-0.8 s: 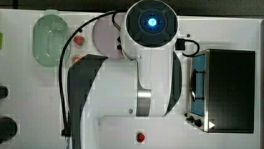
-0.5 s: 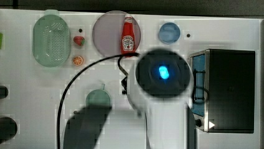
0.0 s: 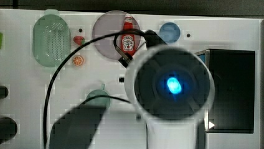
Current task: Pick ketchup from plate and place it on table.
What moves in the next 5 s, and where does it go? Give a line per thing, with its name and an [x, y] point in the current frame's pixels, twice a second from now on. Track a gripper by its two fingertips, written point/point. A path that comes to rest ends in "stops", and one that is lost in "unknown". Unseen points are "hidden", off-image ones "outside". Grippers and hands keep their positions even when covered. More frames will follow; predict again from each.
red ketchup bottle: [128, 37] hidden hidden hidden hidden hidden [123, 32] [121, 27] [123, 18] [135, 16] [146, 50]
gripper: [153, 86]/[130, 64] [141, 68]/[123, 55] [138, 60]/[120, 54] [140, 52]/[122, 49] [137, 47]/[120, 45] [136, 45]/[120, 44] [133, 40]/[121, 40] [132, 40]/[120, 39] [130, 37]/[115, 35] [150, 41]/[132, 37] [160, 73]/[144, 68]

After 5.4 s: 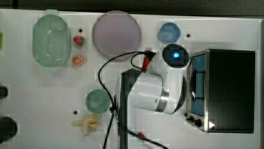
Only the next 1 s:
red ketchup bottle: [148, 73] [144, 77] [143, 79]
gripper: [156, 85]/[143, 81] [151, 88]/[139, 84] [150, 90]/[136, 85]

